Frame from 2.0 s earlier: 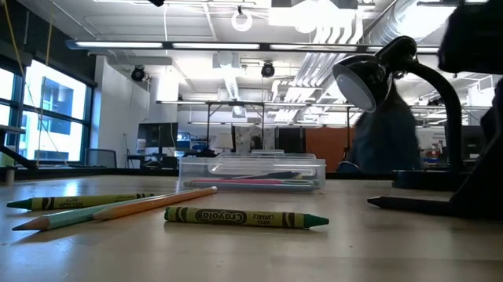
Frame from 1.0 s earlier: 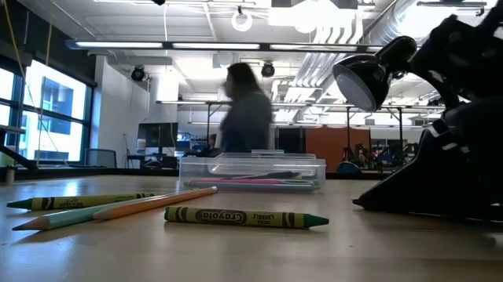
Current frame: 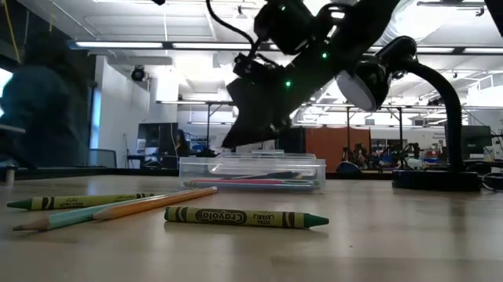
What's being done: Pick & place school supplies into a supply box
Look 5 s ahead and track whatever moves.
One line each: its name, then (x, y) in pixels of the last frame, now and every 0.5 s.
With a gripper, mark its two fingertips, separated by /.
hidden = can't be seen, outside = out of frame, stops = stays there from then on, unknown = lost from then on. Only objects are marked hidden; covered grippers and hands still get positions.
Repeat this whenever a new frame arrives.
green crayon: (82, 202) (82, 202) (82, 202) (82, 202) (82, 202) (82, 202) (83, 197) (86, 185) (110, 174) (217, 167) (243, 170)
robot's left gripper: (164, 4)/outside (154, 9)/(155, 4) (134, 52)/(135, 44) (94, 100)/(90, 94) (121, 129)/(117, 122) (113, 188)/(110, 186) (123, 226)/(125, 228) (128, 233)/(129, 235) (169, 139)/(170, 138) (241, 148)/(243, 147) (251, 152)/(255, 149)
robot's right gripper: (224, 146)/(226, 146) (214, 116)/(221, 117) (278, 20)/(280, 29) outside/(305, 8) outside/(308, 4) outside/(311, 8) (311, 0)/(312, 12) (313, 4)/(315, 15) (314, 4)/(315, 15) (313, 7)/(315, 17) (313, 13)/(316, 25)

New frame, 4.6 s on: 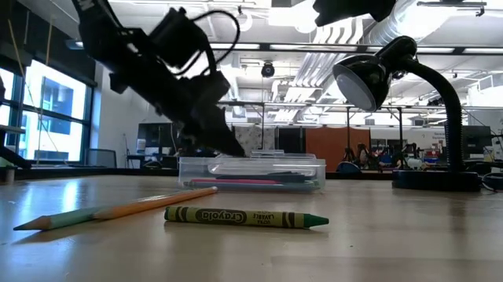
green crayon: (239, 165) (244, 171) (249, 176) (251, 179) stops
green Crayola crayon: (246, 218) (246, 218) (246, 218) (250, 209) (272, 166) (283, 146) (279, 162) (276, 177) stops
robot's left gripper: (241, 155)/(244, 153) (255, 137)/(260, 133) (267, 46)/(268, 37) (256, 10)/outside outside outside outside (207, 16)/(205, 2) (147, 80)/(147, 63) (153, 183)/(162, 173) (159, 209)/(170, 206)
robot's right gripper: (314, 8)/(316, 18) (312, 20)/(313, 33) (241, 124)/(247, 131) (237, 248)/(246, 235) (256, 276)/(256, 274) (275, 102)/(276, 101) (253, 156)/(255, 155) (234, 131)/(239, 131) (241, 74)/(243, 77) (253, 71)/(254, 75) (250, 64)/(251, 69)

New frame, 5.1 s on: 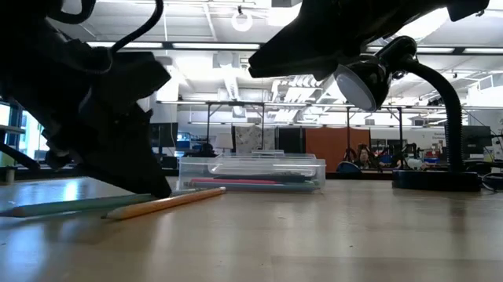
teal pencil: (99, 203) (96, 200) (94, 198) (94, 196) (103, 197) (122, 197) (130, 196) stops
robot's left gripper: (149, 211)/(159, 210) (133, 220)/(142, 221) (140, 193)/(145, 196) (146, 195)/(152, 197) (158, 211)/(164, 213) (166, 210)/(168, 211) (214, 113)/(214, 113) (169, 77)/(170, 76) (106, 94)/(107, 92) (124, 170)/(128, 171) (139, 211)/(147, 215)
robot's right gripper: (250, 64)/(251, 69) (250, 64)/(251, 69) (249, 64)/(251, 70) (250, 62)/(252, 68) (250, 62)/(252, 68) (250, 62)/(252, 68) (250, 62)/(252, 68) (269, 91)/(268, 94) (260, 73)/(260, 78) (255, 65)/(255, 71) (256, 67)/(256, 72)

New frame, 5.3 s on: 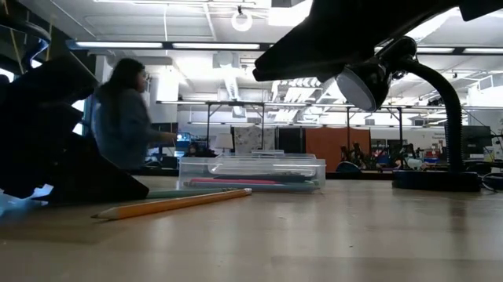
teal pencil: (134, 195) (135, 136) (240, 119) (253, 167) (253, 172) (253, 173) hidden hidden hidden (253, 173) (253, 173)
orange pencil: (172, 204) (172, 204) (172, 204) (172, 204) (172, 204) (172, 204) (169, 205) (174, 204) (180, 204) (180, 188) (200, 123)
robot's left gripper: (139, 213)/(145, 216) (160, 143)/(161, 142) (230, 116)/(231, 116) (249, 151)/(252, 150) (250, 93)/(251, 88) outside outside outside outside outside outside
robot's right gripper: (256, 67)/(256, 72) (274, 69)/(273, 77) (321, 39)/(317, 52) (317, 47)/(316, 57) (276, 62)/(270, 65) (201, 136)/(195, 132) (171, 162)/(163, 158) (181, 222)/(171, 217) (190, 257)/(176, 249) (163, 245)/(161, 243) (173, 102)/(173, 102)

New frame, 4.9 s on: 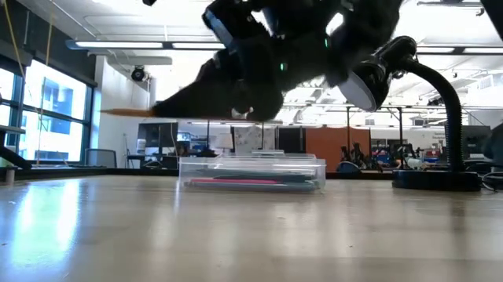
orange pencil: (186, 114) (256, 156) (260, 160) (264, 165) (267, 168) stops
robot's left gripper: outside outside outside (181, 15)/(182, 13) (189, 10)/(189, 7) (191, 8)/(191, 5) (191, 8)/(191, 5) (191, 8)/(191, 5) (190, 8)/(191, 5) (190, 6)/(190, 3) (187, 42)/(187, 41)
robot's right gripper: (148, 108)/(148, 108) (227, 148)/(227, 148) (231, 138)/(233, 138) (235, 147)/(238, 145) (282, 126)/(282, 126) (300, 136)/(300, 136) (303, 142)/(303, 142) (326, 145)/(326, 145) (327, 147)/(327, 147) (314, 156)/(314, 156) (294, 102)/(294, 102)

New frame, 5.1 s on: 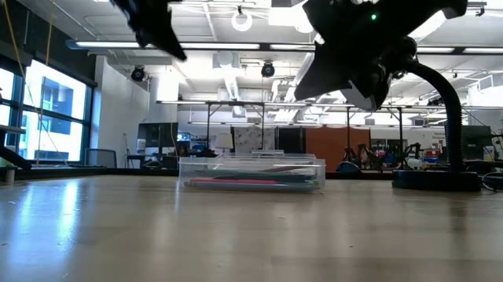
black pen: (262, 178) (262, 178) (264, 178) (266, 178) (271, 179) (273, 179) (273, 179) (273, 179) (274, 179) (275, 179) (292, 180)
green crayon: (251, 179) (251, 179) (254, 180) (256, 180) (260, 180) (263, 180) (263, 180) (263, 180) (264, 180) (265, 180) (282, 182)
green Crayola crayon: (275, 180) (275, 180) (277, 180) (280, 181) (284, 181) (286, 181) (286, 181) (286, 181) (287, 181) (288, 181) (307, 183)
teal pencil: (253, 174) (253, 174) (255, 175) (258, 175) (262, 175) (264, 175) (264, 175) (264, 175) (265, 176) (266, 176) (285, 178)
orange pencil: (266, 172) (266, 172) (266, 173) (267, 174) (269, 177) (270, 179) (270, 179) (270, 179) (270, 179) (270, 180) (279, 184)
clear plastic supply box: (252, 173) (252, 173) (255, 173) (257, 173) (262, 174) (264, 174) (264, 174) (264, 174) (265, 174) (266, 174) (289, 175)
robot's left gripper: (186, 59)/(186, 59) (211, 128)/(211, 128) (221, 164)/(221, 164) (237, 165)/(237, 165) (239, 164)/(240, 163) (241, 158)/(241, 158) (254, 144)/(254, 144) (257, 147)/(257, 147) (254, 144)/(254, 144) (260, 163)/(260, 163) (262, 167)/(262, 166)
robot's right gripper: (294, 95)/(294, 95) (289, 101)/(289, 101) (284, 130)/(284, 130) (281, 163)/(281, 163) (289, 166)/(289, 166) (319, 184)/(319, 184) (319, 186)/(319, 186) (318, 185)/(318, 185) (327, 186)/(327, 186) (329, 182)/(329, 182) (336, 188)/(336, 188)

